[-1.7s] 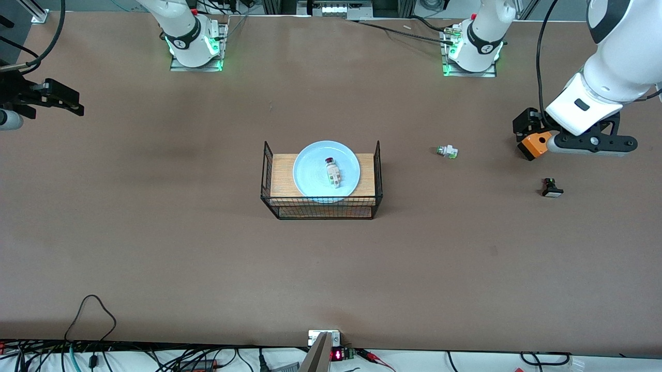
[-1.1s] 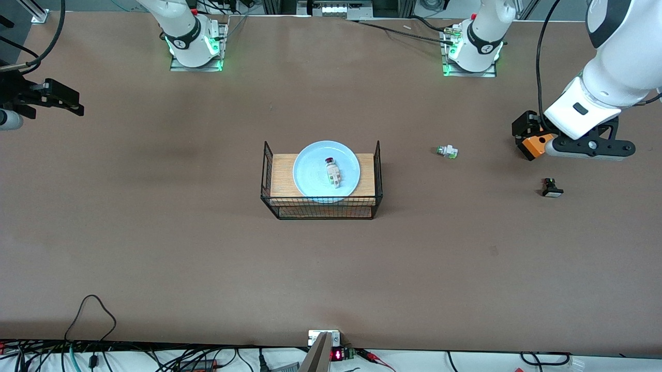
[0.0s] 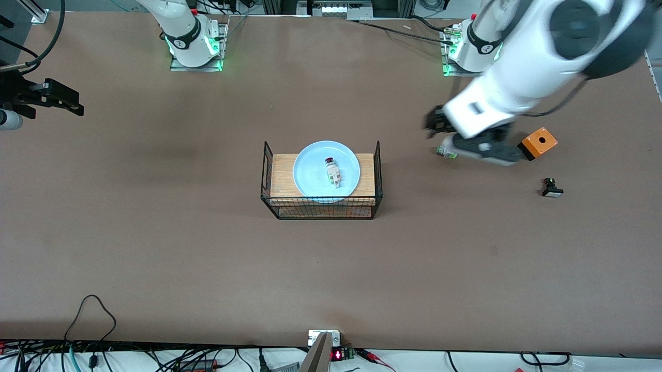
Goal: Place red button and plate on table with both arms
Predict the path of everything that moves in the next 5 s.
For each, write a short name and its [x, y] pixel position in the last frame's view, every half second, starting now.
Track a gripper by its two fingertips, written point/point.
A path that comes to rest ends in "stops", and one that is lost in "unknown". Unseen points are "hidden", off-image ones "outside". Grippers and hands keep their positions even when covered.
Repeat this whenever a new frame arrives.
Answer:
red button with white body: [333, 172] hidden hidden [333, 172] hidden hidden hidden [491, 180] [499, 191] [497, 200] [488, 205]
robot's left gripper: [431, 135]/[469, 144] [344, 160]/[380, 159] [320, 171]/[353, 167] [319, 172]/[349, 170] [326, 177]/[340, 176] [330, 174]/[342, 172] [398, 163]/[412, 162] [470, 182]/[484, 184] [498, 198]/[509, 199] [490, 206]/[500, 208] [483, 205]/[493, 207]
robot's right gripper: [36, 114]/[80, 112] [36, 114]/[80, 112] [36, 115]/[80, 112] [36, 116]/[80, 114] [36, 116]/[80, 114] [35, 116]/[80, 114] [36, 116]/[80, 114] [51, 121]/[93, 118] [95, 107]/[129, 122] [167, 106]/[200, 123] [208, 111]/[228, 139]

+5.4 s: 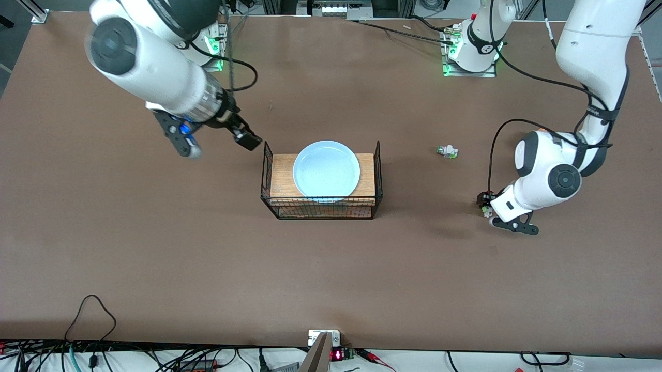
light blue plate: [326, 172] [326, 172] [326, 172] [326, 172] [326, 172] [327, 172] [328, 172] [333, 172] [333, 170] [325, 165] [313, 155]
robot's left gripper: [481, 205]/[501, 209] [499, 187]/[531, 195] [523, 160]/[561, 169] [513, 151]/[553, 158] [526, 152]/[568, 158] [533, 141]/[575, 145] stops
robot's right gripper: [237, 114]/[257, 142] [248, 127]/[267, 154] [275, 143]/[293, 170] [285, 146]/[303, 171] [290, 146]/[308, 171] [292, 148]/[310, 172] [297, 152]/[310, 169] [309, 154]/[311, 158] [315, 151]/[316, 152] [305, 137]/[306, 138] [294, 127]/[294, 128]

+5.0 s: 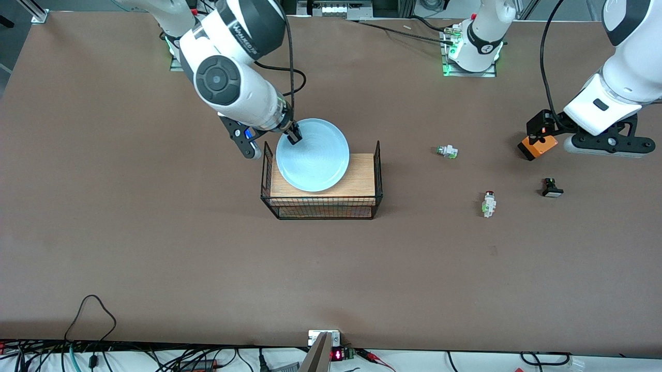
light blue plate: [312, 155] [302, 144] [275, 122] [225, 134] [173, 148] [166, 171] [169, 182] [173, 192] [176, 196] stops
robot's right gripper: [294, 126]/[295, 127] [287, 114]/[288, 115] [253, 90]/[254, 91] [195, 117]/[196, 118] [128, 138]/[129, 138] [128, 170]/[129, 170] [136, 190]/[137, 190] [144, 195]/[145, 195] [147, 199]/[148, 199] [142, 200]/[159, 199] [138, 201]/[166, 195]

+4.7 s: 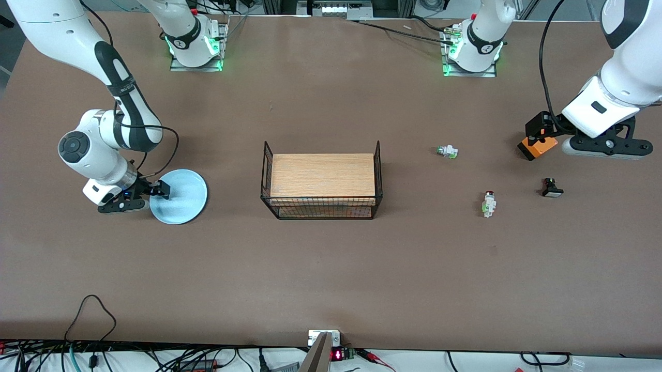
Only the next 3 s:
robot's right gripper: [139, 201]/[164, 197] [128, 196]/[158, 188] [70, 161]/[108, 155] [38, 138]/[84, 131] [25, 115]/[72, 110] [33, 107]/[77, 102] [28, 114]/[73, 114]

